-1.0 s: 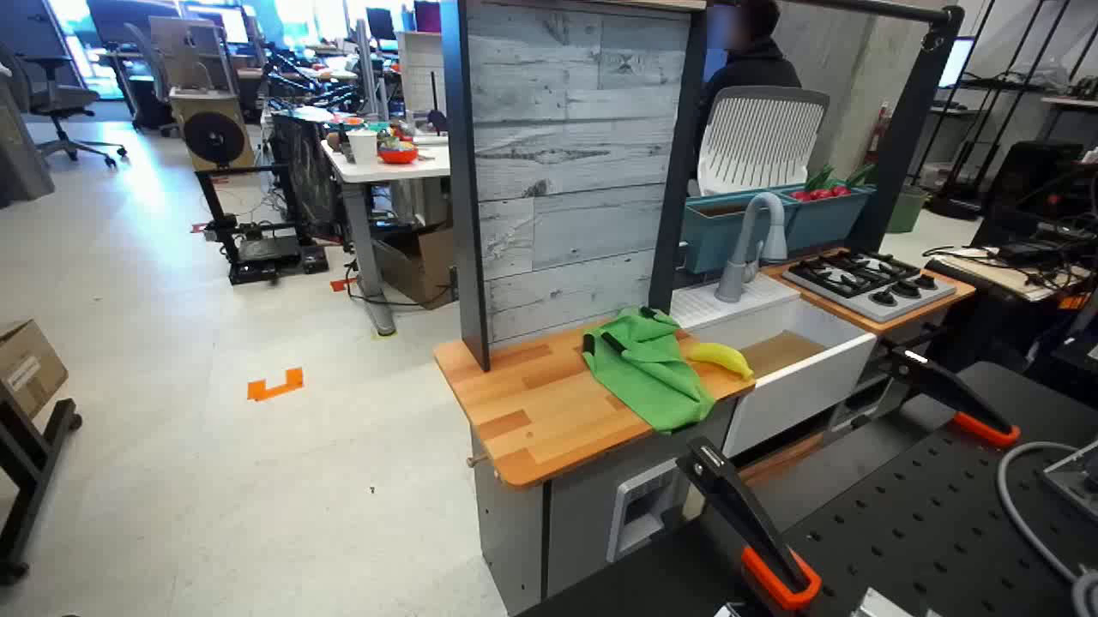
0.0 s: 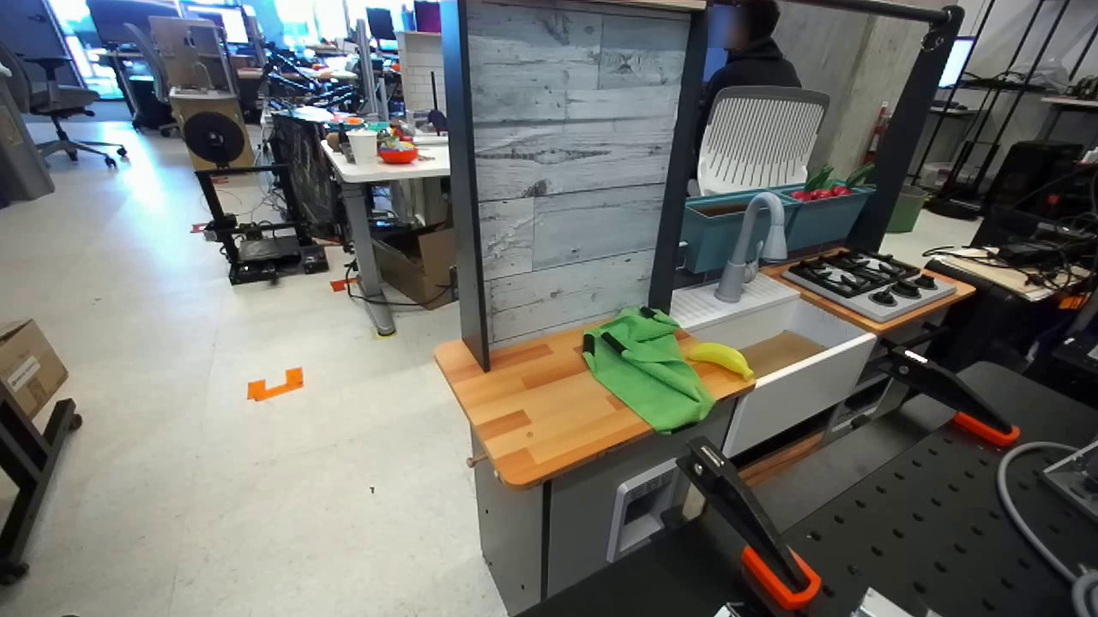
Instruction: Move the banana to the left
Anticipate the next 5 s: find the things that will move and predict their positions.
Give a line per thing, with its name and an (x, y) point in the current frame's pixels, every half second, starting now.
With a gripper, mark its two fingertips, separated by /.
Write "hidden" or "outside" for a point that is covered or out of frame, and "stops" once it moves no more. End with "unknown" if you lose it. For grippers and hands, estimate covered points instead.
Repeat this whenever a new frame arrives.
gripper: outside outside outside outside outside (786, 119)/(746, 130) (765, 205)/(731, 214) (749, 262)/(714, 272) (735, 300)/(700, 313) (737, 327)/(707, 346) (729, 335)/(703, 356)

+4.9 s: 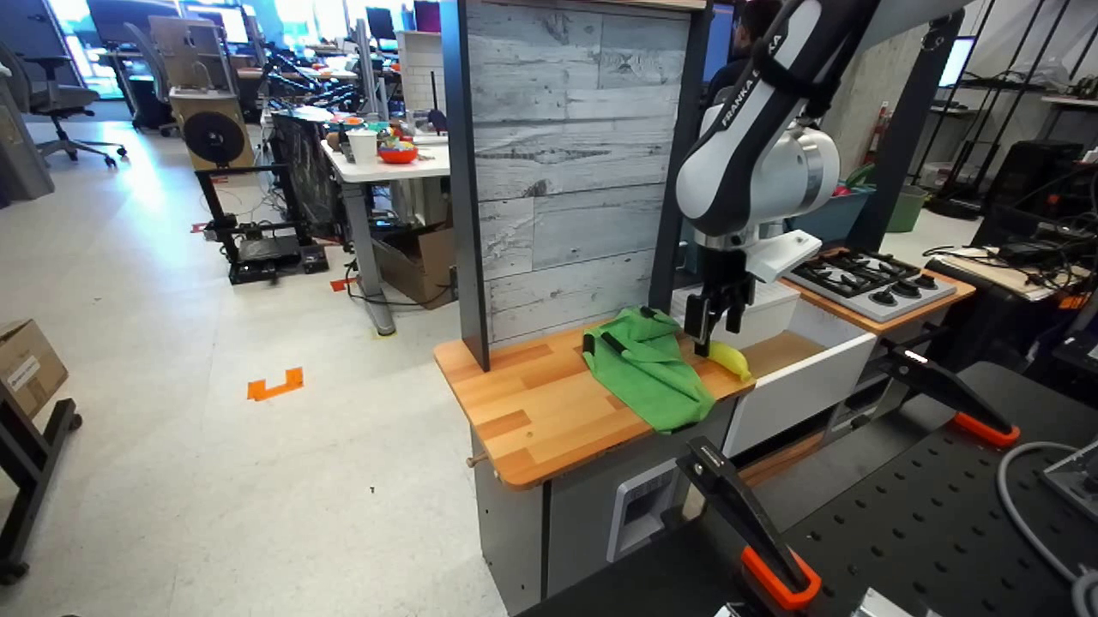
yellow banana: (722, 357) (725, 357) (718, 347) (688, 311) (645, 316) (602, 348) (570, 379) (557, 394) stops
gripper: (732, 331)/(703, 354) (724, 346)/(711, 359) (716, 344)/(707, 351) (685, 302)/(676, 308) (639, 306)/(629, 312) (593, 339)/(582, 346) (564, 373)/(551, 381) (559, 386)/(546, 395) (562, 376)/(534, 394) (568, 362)/(525, 389) (576, 326)/(533, 351)

